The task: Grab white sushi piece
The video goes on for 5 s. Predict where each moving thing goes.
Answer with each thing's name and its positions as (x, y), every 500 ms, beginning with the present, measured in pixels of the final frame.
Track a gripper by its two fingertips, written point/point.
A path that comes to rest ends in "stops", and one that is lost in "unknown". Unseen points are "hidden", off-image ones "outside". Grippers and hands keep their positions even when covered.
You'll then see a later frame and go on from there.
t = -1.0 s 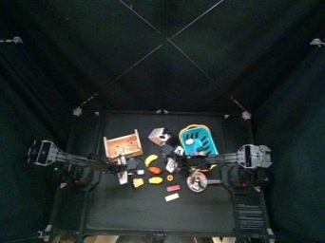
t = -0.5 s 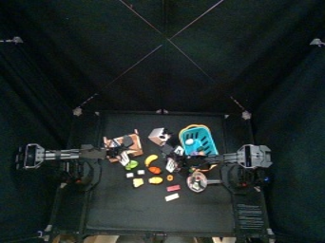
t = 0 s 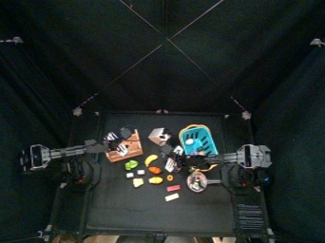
robot's left gripper: (124, 138)/(130, 147) (123, 138)/(129, 148) (126, 141)/(130, 151) (127, 143)/(130, 152) (127, 144)/(130, 153) (127, 144)/(130, 153) (127, 145)/(128, 154) (128, 145)/(129, 154) (129, 144)/(130, 150) (128, 140)/(129, 146) (126, 143)/(129, 150)

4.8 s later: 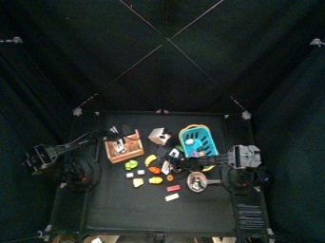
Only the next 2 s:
robot's left gripper: (127, 139)/(129, 145) (126, 142)/(130, 151) stops

